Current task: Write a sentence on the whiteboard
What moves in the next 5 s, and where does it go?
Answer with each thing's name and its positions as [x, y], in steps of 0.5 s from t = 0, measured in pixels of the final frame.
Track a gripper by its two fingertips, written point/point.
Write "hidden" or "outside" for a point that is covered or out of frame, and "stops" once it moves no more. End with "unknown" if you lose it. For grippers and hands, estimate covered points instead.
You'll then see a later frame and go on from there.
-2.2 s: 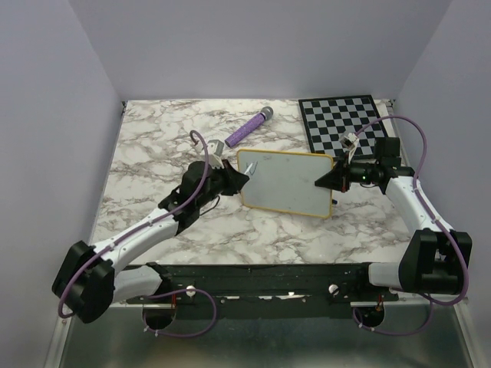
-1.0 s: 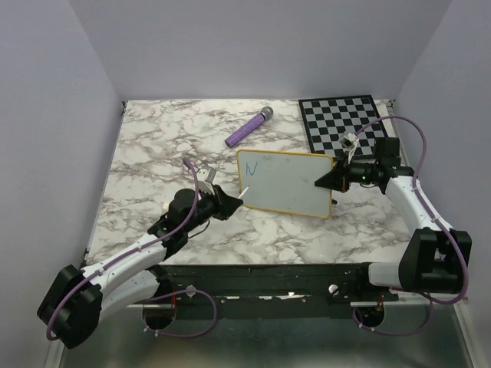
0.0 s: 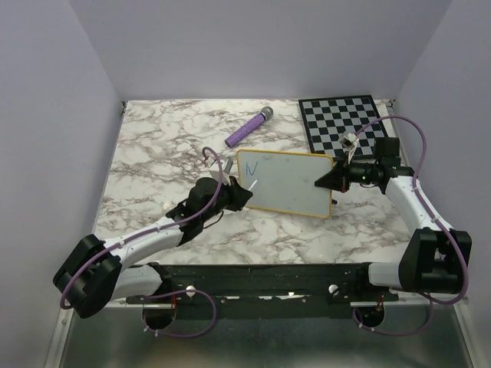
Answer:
white marker pen: [250, 188] [250, 183] [250, 183] [251, 182] [253, 181] [255, 181] [256, 179] [254, 176] [251, 177] [252, 180] [254, 185]
robot's left gripper: [250, 192]/[252, 192] [250, 186]/[252, 186] [250, 189]/[251, 189] [251, 187]/[252, 187] [252, 187]/[253, 187] [254, 186]/[256, 187] [256, 183]/[257, 183] [251, 179]/[252, 179] [250, 181]/[252, 181] [251, 185]/[252, 185] [252, 189]/[254, 189]

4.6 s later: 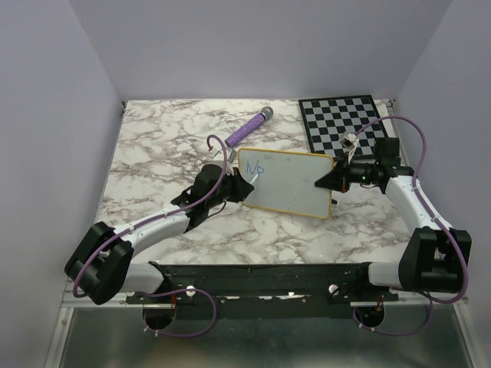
robot's left gripper: [251, 186]/[252, 186] [253, 190]/[254, 190] [254, 192]/[256, 192] [256, 190]/[257, 191] [256, 181]/[257, 181] [252, 181]/[253, 181] [250, 186]/[252, 187] [254, 189]/[256, 189] [258, 187]/[259, 187] stops

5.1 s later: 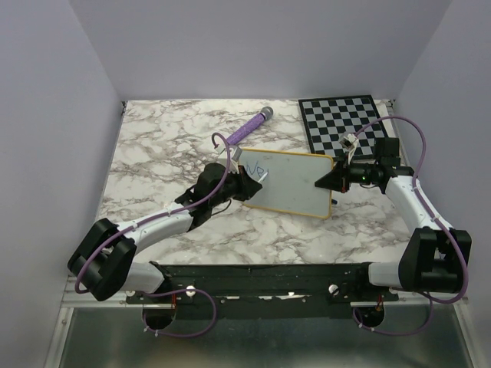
white marker pen: [261, 179] [261, 182] [263, 185] [263, 186] [264, 184] [266, 179] [267, 178] [267, 179] [267, 181] [268, 184] [271, 180]

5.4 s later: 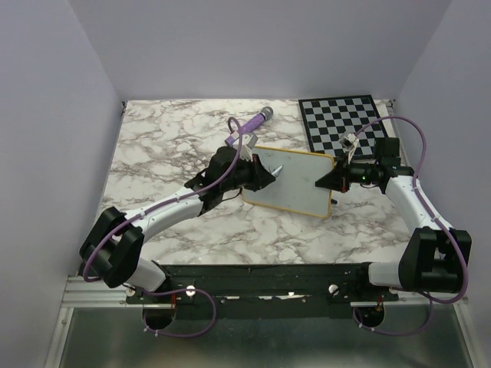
white marker pen: [275, 173] [264, 171] [251, 192] [251, 200] [256, 203] [260, 206] [262, 207] [266, 205] [274, 196] [253, 194] [270, 192]
robot's left gripper: [272, 176]/[274, 176] [265, 174]/[266, 175] [249, 198]/[250, 199] [250, 203]/[252, 204] [256, 207]/[257, 207] [259, 211]/[260, 212] [261, 211]/[262, 212] [264, 209]/[265, 210] [277, 199]/[278, 200] [251, 201]/[252, 202] [265, 201]/[267, 201]

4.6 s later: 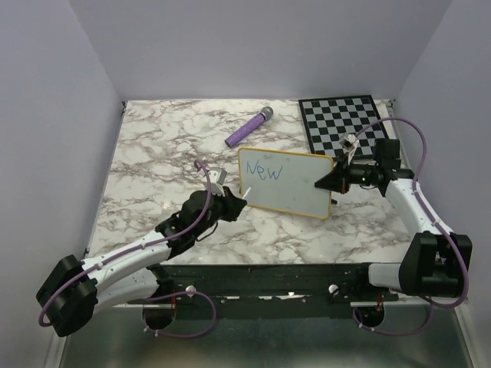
white marker pen: [245, 195] [277, 192] [281, 189] [285, 185] [284, 182] [283, 179] [280, 180] [279, 182] [280, 189] [284, 186] [282, 177]
robot's left gripper: [244, 200]/[246, 201] [275, 194]/[277, 195] [279, 193]/[280, 193] [284, 190]/[285, 190] [284, 187]/[285, 188] [280, 184]/[282, 184] [278, 184]/[279, 184] [277, 188]/[278, 188] [278, 194]/[279, 194] [283, 191]/[284, 191] [280, 182]/[281, 182]

